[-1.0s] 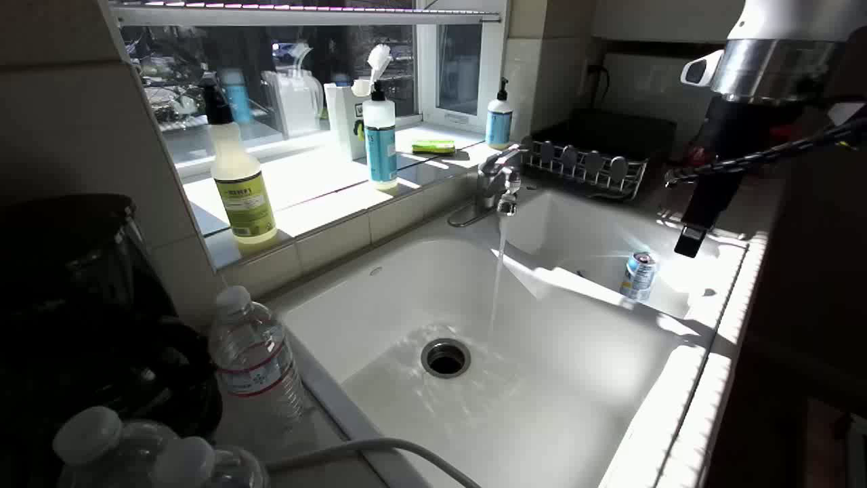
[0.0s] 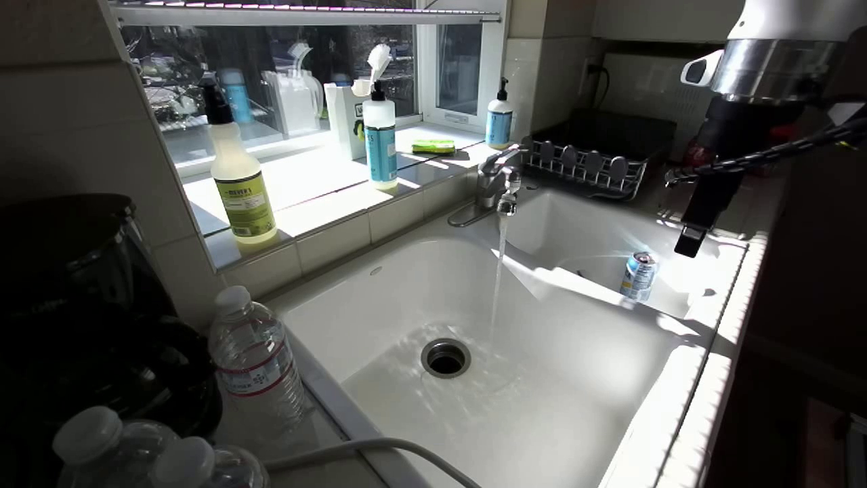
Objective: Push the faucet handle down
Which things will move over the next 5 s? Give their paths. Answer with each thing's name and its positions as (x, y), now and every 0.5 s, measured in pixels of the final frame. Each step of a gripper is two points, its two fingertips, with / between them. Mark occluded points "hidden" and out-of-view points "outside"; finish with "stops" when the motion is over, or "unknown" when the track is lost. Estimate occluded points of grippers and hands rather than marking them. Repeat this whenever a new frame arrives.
gripper: (699, 229)/(684, 254) (699, 214)/(670, 229) (641, 169)/(604, 161) (595, 157)/(560, 138) (596, 155)/(561, 136) (594, 151)/(562, 127) (578, 148)/(552, 118) (563, 157)/(538, 127) (539, 161)/(518, 127) (531, 172)/(510, 138) (537, 178)/(516, 144)

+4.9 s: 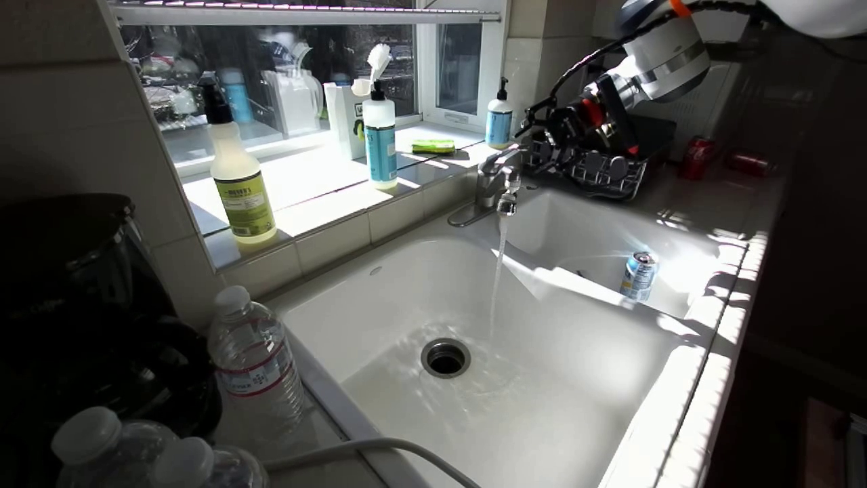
gripper: (535, 176)/(514, 141) (541, 183)/(521, 149) (547, 189)/(525, 155) (550, 191)/(529, 157) (550, 194)/(529, 160) (550, 195)/(529, 161) (550, 193)/(529, 159) (551, 182)/(531, 148) (566, 162)/(542, 131) (588, 145)/(561, 124) (598, 135)/(572, 124)

